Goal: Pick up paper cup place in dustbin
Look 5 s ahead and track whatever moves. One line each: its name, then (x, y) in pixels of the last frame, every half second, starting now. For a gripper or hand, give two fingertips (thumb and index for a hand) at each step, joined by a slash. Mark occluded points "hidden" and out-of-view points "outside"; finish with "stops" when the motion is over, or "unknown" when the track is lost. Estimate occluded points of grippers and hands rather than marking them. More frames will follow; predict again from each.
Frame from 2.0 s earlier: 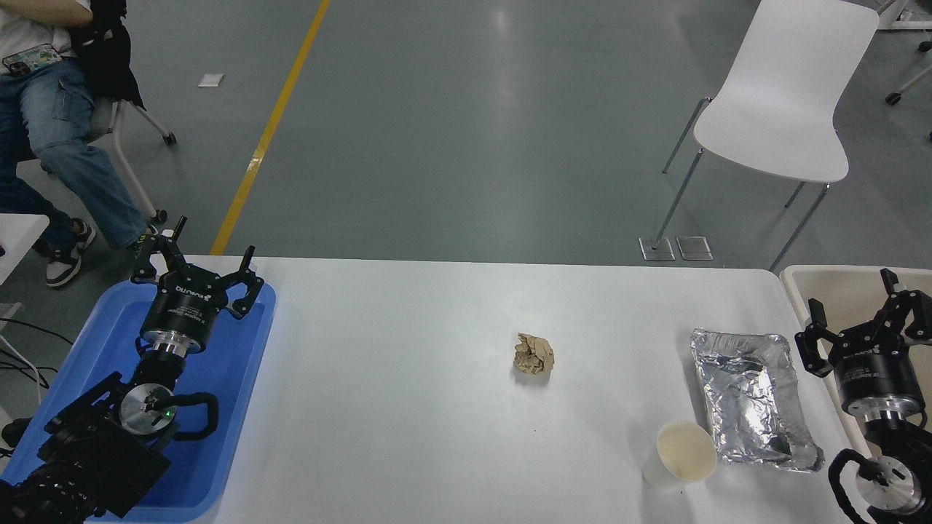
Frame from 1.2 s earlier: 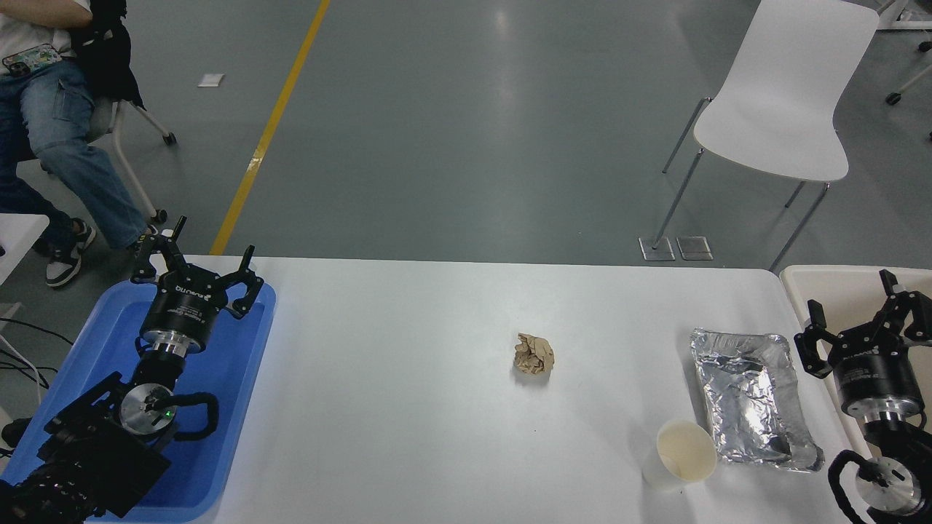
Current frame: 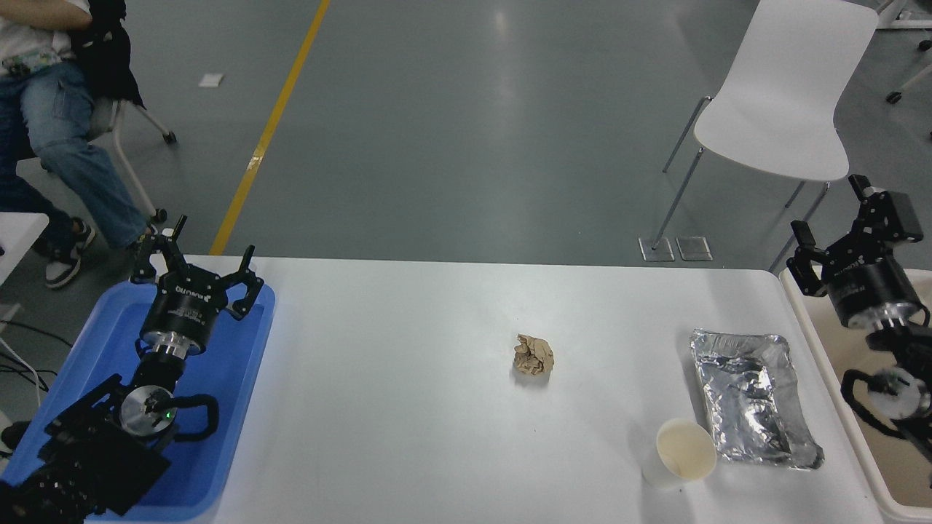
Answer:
white paper cup: (679, 457) (679, 457) (679, 457) (679, 457) (679, 457) (679, 457) (679, 457) (679, 456) (683, 448) (688, 402) (694, 305)
human hand on the right: outside outside outside outside outside outside outside (891, 10)/(880, 12) (884, 10)/(871, 8) (876, 9)/(863, 10) (871, 12)/(857, 16)
robot's right gripper: (846, 177)/(794, 220) (761, 149)/(767, 197) (779, 169)/(834, 201) (746, 211)/(817, 226) (741, 307)/(816, 313) (719, 384)/(790, 393) (697, 439)/(764, 450) (690, 457)/(744, 466) (714, 458)/(714, 458) (710, 410)/(710, 410) (719, 294)/(719, 294)

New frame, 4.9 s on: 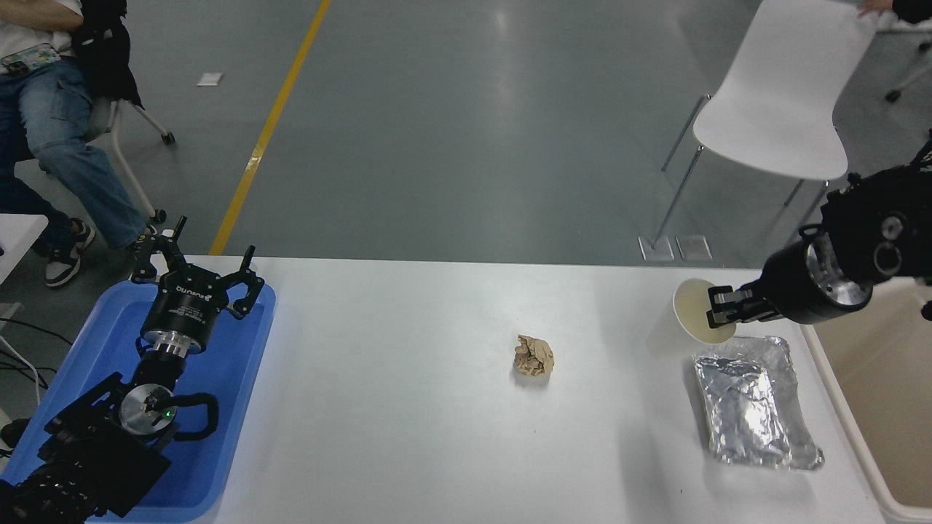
white paper cup: (692, 319) (708, 232) (729, 216) (826, 204) hidden hidden (922, 370) hidden hidden hidden hidden
human hand on the left: outside outside outside outside (9, 99)/(1, 112) (16, 107)/(7, 118) (25, 112)/(15, 122) stops
human hand on the right: (872, 12)/(858, 16) (867, 13)/(853, 16) (863, 15)/(850, 19) (856, 11)/(843, 18) (853, 11)/(839, 21) (853, 13)/(838, 24) (850, 13)/(835, 24) (847, 12)/(832, 22) (848, 12)/(834, 23) (852, 11)/(840, 21) outside
robot's right gripper: (717, 311)/(717, 311) (736, 234)/(736, 234) (742, 225)/(742, 225) (853, 201)/(853, 201) outside outside outside (930, 365)/outside (896, 239)/outside (752, 179)/(818, 193) (699, 261)/(773, 266)

